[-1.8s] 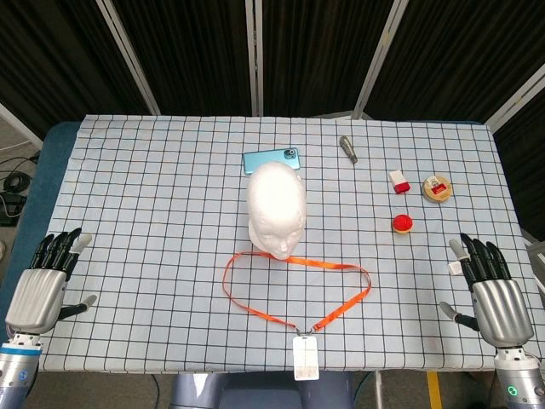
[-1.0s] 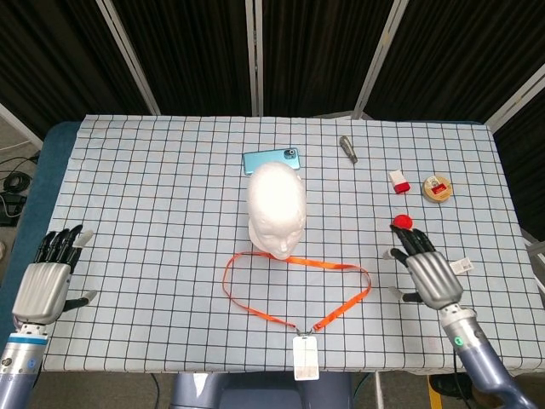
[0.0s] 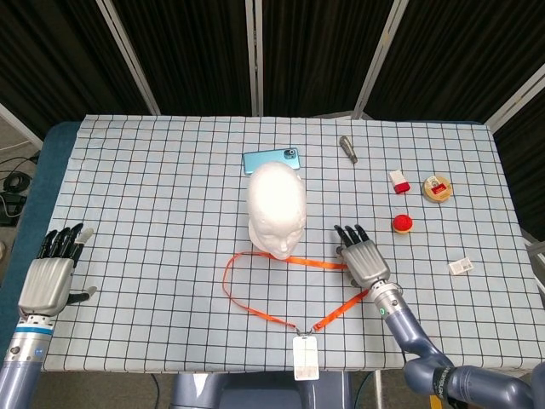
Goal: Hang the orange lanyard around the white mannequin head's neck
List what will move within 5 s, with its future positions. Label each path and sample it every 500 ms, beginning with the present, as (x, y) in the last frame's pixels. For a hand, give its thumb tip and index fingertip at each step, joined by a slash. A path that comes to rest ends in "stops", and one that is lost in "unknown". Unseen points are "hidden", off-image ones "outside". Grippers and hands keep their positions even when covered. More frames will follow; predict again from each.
left robot hand: (95, 288)/(92, 229) (96, 288)/(93, 230) (101, 287)/(98, 229) (128, 277)/(130, 225) (193, 261)/(202, 237) (224, 264)/(231, 246) (238, 265)/(243, 251) (239, 263)/(243, 249) (238, 261)/(242, 250) (237, 260)/(240, 254) (237, 262)/(239, 258)
right robot hand: (347, 272)/(340, 258) (350, 271)/(345, 262) (353, 270)/(349, 265) (354, 271)/(351, 267) (354, 271)/(351, 266) (356, 270)/(353, 265) (358, 269)/(355, 265) (359, 270)/(356, 266) stops

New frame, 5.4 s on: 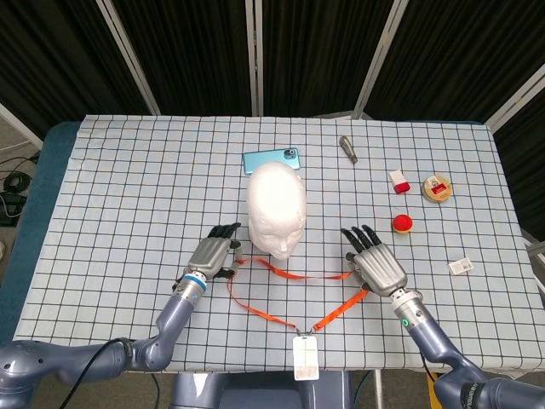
orange lanyard with badge holder: (300, 315) (295, 318) (284, 312) (271, 290) (272, 263) (275, 235) (274, 219) (273, 212) (275, 212) (278, 222) (278, 222)
left robot hand: (237, 264)/(239, 260) (220, 269)/(222, 266) (206, 261)/(209, 257) (200, 238)/(204, 235) (204, 215)/(208, 212) (211, 191)/(215, 187) (208, 174)/(211, 171) (208, 169)/(211, 164) (212, 171)/(214, 151) (209, 185)/(204, 127) (176, 217)/(178, 156)
right robot hand: (354, 274)/(352, 271) (350, 279)/(347, 274) (344, 276)/(341, 271) (336, 258)/(333, 253) (338, 233)/(336, 228) (339, 204)/(337, 200) (339, 180)/(338, 176) (333, 160)/(332, 153) (332, 155)/(334, 126) (341, 170)/(350, 108) (389, 195)/(388, 147)

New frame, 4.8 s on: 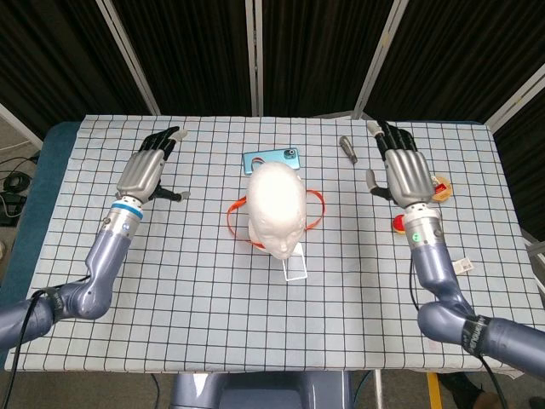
orange lanyard with badge holder: (278, 222) (278, 222) (278, 222) (278, 222) (278, 222) (278, 223) (279, 227) (278, 233) stops
left robot hand: (189, 194)/(186, 132) (156, 251)/(165, 192) (174, 291)/(195, 253) (224, 300)/(254, 279) (259, 291)/(286, 274) (279, 293)/(302, 279) (283, 305)/(306, 291) (281, 318)/(305, 306) (277, 317)/(304, 304) (287, 309)/(313, 296) (287, 317)/(310, 306)
right robot hand: (370, 170)/(369, 124) (419, 232)/(418, 183) (439, 279)/(453, 223) (439, 290)/(459, 233) (444, 289)/(463, 232) (451, 287)/(475, 229) (455, 287)/(479, 230) (454, 287)/(478, 230) (452, 288)/(476, 231) stops

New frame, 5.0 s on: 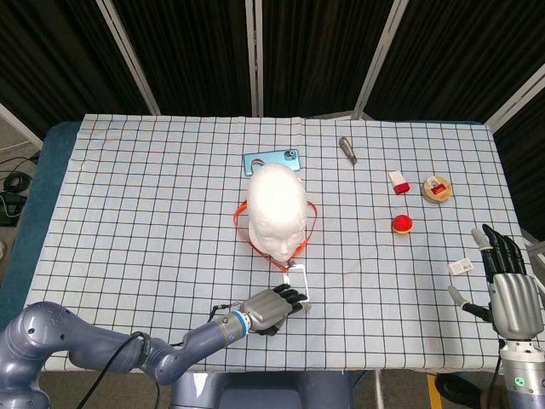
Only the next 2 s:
orange lanyard with badge holder: (278, 238) (278, 249) (276, 254) stops
left robot hand: (287, 317)/(310, 306) (279, 336)/(303, 329) (274, 338)/(299, 330) (227, 304)/(254, 288) (146, 278)/(162, 229)
right robot hand: (450, 287)/(473, 229) (450, 287)/(473, 230) (450, 288)/(473, 231) (446, 291)/(468, 233) (438, 296)/(458, 236)

